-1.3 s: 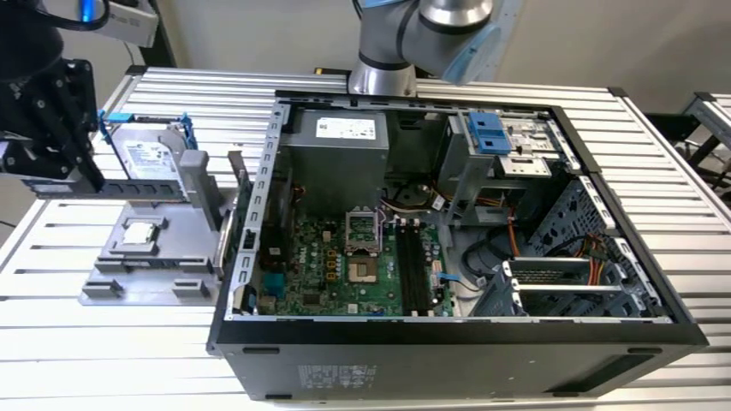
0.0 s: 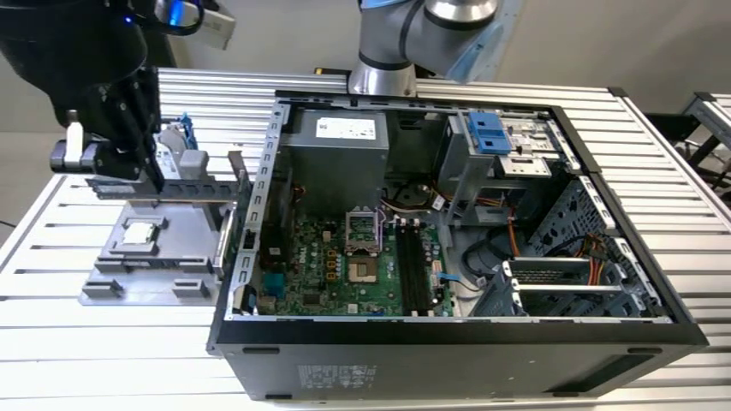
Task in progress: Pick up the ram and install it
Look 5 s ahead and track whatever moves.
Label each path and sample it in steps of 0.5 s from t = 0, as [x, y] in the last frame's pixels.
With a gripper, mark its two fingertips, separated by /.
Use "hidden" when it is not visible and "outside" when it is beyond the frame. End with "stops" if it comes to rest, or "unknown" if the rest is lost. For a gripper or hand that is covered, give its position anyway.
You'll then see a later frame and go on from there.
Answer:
RAM stick: [163, 190] [186, 190] [209, 190] [232, 191] [255, 191] [279, 191] [303, 191] [326, 191] [350, 191] [374, 192] [398, 192]
gripper: [156, 189]/[156, 189] [180, 189]/[180, 189] [204, 189]/[204, 189] [227, 190]/[227, 190] [249, 190]/[249, 190] [272, 190]/[272, 190] [296, 190]/[296, 190] [320, 190]/[320, 190] [343, 191]/[343, 191] [366, 191]/[366, 191] [389, 191]/[389, 191]

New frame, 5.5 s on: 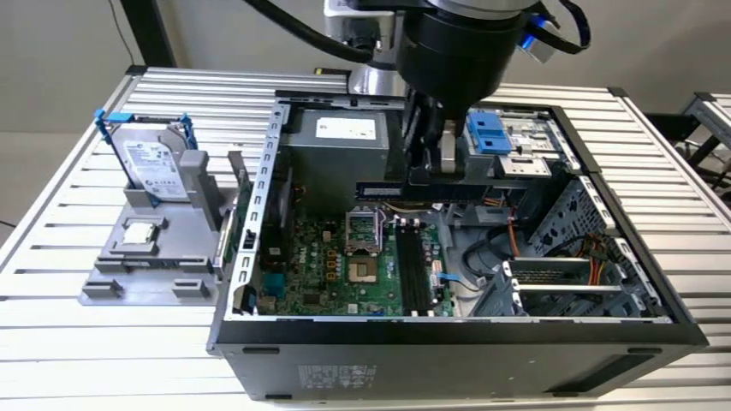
RAM stick: [424, 192] [441, 193] [453, 193] [463, 192] [463, 191] [463, 190] [461, 184] [458, 175] [457, 169] stops
gripper: [410, 191]/[410, 191] [429, 191]/[429, 191] [444, 191]/[444, 191] [450, 191]/[450, 191] [451, 191]/[451, 191] [451, 190]/[451, 190] [449, 182]/[449, 182] [446, 173]/[446, 173] [445, 167]/[445, 167] stops

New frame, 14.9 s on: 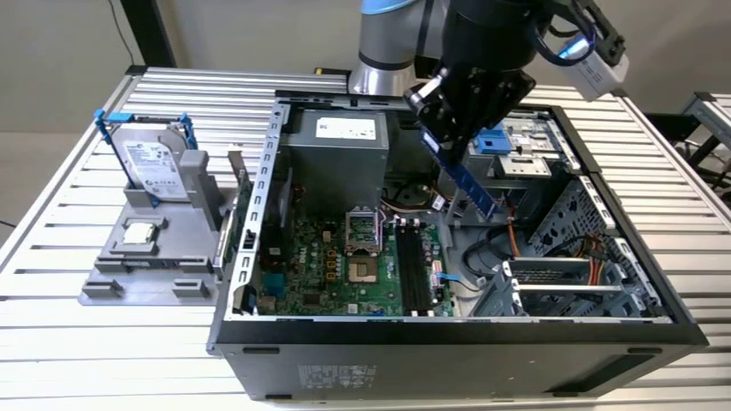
RAM stick: [458, 170] [457, 171] [457, 172] [457, 174] [458, 175] [458, 177] [459, 180] [460, 183] stops

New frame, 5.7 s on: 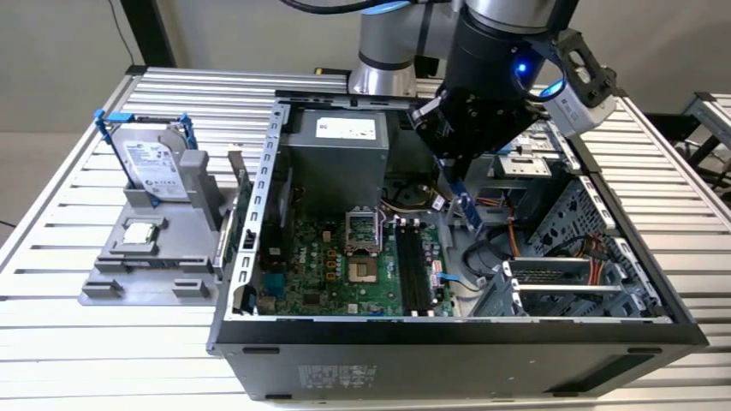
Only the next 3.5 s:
gripper: [454, 177]/[454, 177] [452, 178]/[452, 178] [451, 179]/[451, 179] [450, 181]/[450, 181] [450, 184]/[450, 184] [449, 186]/[449, 186] stops

